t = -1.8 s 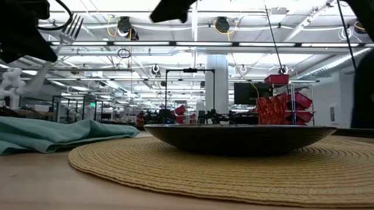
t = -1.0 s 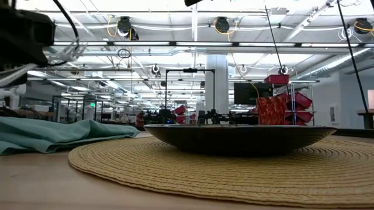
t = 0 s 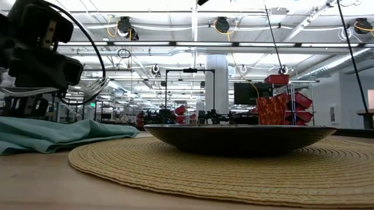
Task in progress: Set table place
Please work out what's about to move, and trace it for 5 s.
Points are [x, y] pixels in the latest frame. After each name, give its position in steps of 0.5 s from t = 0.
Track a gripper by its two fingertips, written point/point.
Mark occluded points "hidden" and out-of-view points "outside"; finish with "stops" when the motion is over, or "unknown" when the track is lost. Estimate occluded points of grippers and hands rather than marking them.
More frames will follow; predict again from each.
clear plastic fork: [56, 91] [55, 98] [58, 113] [61, 122] stops
robot's left gripper: [63, 88]/[63, 88] [57, 97]/[57, 97] [63, 113]/[63, 113] [60, 127]/[65, 121] [56, 125]/[62, 116] [105, 58]/[106, 50] [120, 14]/[120, 9] outside outside outside outside
robot's right gripper: [200, 4]/[200, 5] [202, 5]/[201, 7] [207, 1]/[206, 2] outside outside [227, 31]/[226, 32] [248, 81]/[248, 81] [248, 103]/[248, 105] [251, 125]/[252, 126] [253, 126]/[254, 127] [261, 128]/[262, 129]

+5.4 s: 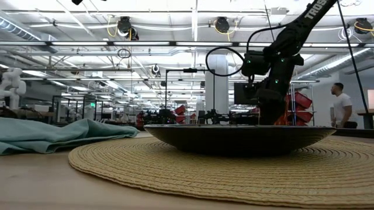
robot's left gripper: outside [112, 3]/outside [113, 4]/outside [113, 4]/outside [112, 6]/[111, 1] [113, 7]/[112, 2] [112, 5]/outside [112, 3]/outside [111, 3]/outside [110, 1]/outside [109, 10]/[107, 6]
robot's right gripper: [263, 135]/[264, 135] [261, 135]/[262, 135] [262, 130]/[263, 130] [258, 136]/[259, 136] [258, 137]/[259, 137] [254, 122]/[255, 123] [259, 126]/[262, 126] [265, 138]/[268, 137] [269, 141]/[270, 141] [278, 142]/[278, 142] [291, 145]/[292, 145]

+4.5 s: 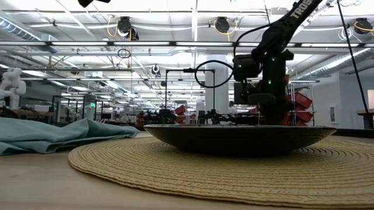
round woven placemat: [237, 167] [237, 167] [237, 167] [233, 169] [228, 172] stops
robot's left gripper: [110, 1]/outside [109, 10]/[107, 6] [105, 14]/[102, 11] [94, 6]/[90, 2] [91, 4]/outside [89, 2]/outside [90, 1]/outside [91, 1]/outside [104, 15]/[101, 12] [132, 55]/[129, 54] [132, 50]/[129, 49]
robot's right gripper: [278, 142]/[278, 142] [291, 145]/[292, 145] [308, 148]/[309, 148] [336, 155]/[337, 155] outside outside outside outside [329, 89]/[335, 92] [254, 104]/[258, 104] [232, 110]/[235, 111]

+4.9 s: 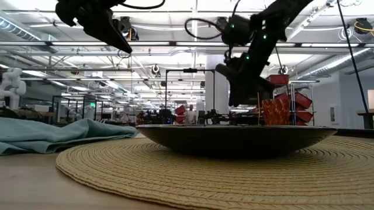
robot's left gripper: [132, 51]/[129, 50] [131, 50]/[129, 49] [129, 51]/[125, 49] [129, 51]/[125, 49] [128, 51]/[124, 49] [126, 52]/[123, 51] [124, 54]/[120, 53] stops
robot's right gripper: [230, 106]/[234, 107] [219, 124]/[222, 125] [218, 122]/[220, 123] [219, 136]/[222, 136] [207, 125]/[210, 125] [215, 123]/[218, 123] [220, 132]/[225, 132] [224, 134]/[224, 134] [222, 132]/[224, 132] [222, 127]/[225, 128] [224, 132]/[227, 132]

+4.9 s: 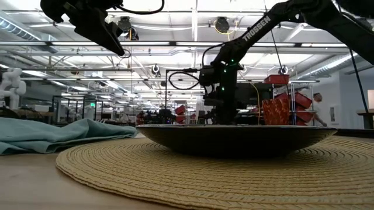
clear plastic spoon: hidden hidden hidden [224, 111] [234, 90] [263, 82] [323, 99] [346, 112] [359, 124] [372, 135] [371, 133]
robot's left gripper: [124, 54]/[120, 52] [124, 54]/[120, 52] [124, 54]/[120, 52] [123, 54]/[119, 52] [117, 59]/[113, 58] [107, 82]/[102, 81] [108, 81]/[104, 80] [108, 79]/[103, 78] [104, 76]/[97, 75] stops
robot's right gripper: [224, 130]/[227, 130] [224, 137]/[227, 137] [225, 137]/[225, 137] [222, 122]/[222, 122] [237, 91]/[237, 91] [265, 77]/[265, 77] [328, 99]/[328, 99] outside outside outside outside

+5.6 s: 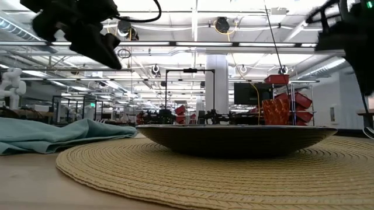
red textured cup: [276, 116] [276, 116] [276, 116] [276, 116] [276, 115] [278, 114] [272, 106] [269, 106] [272, 110] stops
robot's left gripper: [119, 68]/[115, 67] [128, 67]/[125, 66] [124, 72]/[121, 70] [123, 72]/[120, 71] [126, 71]/[124, 70] [123, 74]/[121, 73] [108, 86]/[104, 85] [103, 86]/[99, 84] [101, 85]/[97, 83] stops
robot's right gripper: outside [294, 81]/[299, 79] [267, 83]/[271, 82] [271, 96]/[273, 95] [272, 102]/[274, 101] [273, 109]/[273, 109] [269, 98]/[269, 98] [266, 95]/[266, 95] [270, 99]/[270, 99] [270, 99]/[271, 99] [266, 92]/[267, 92]

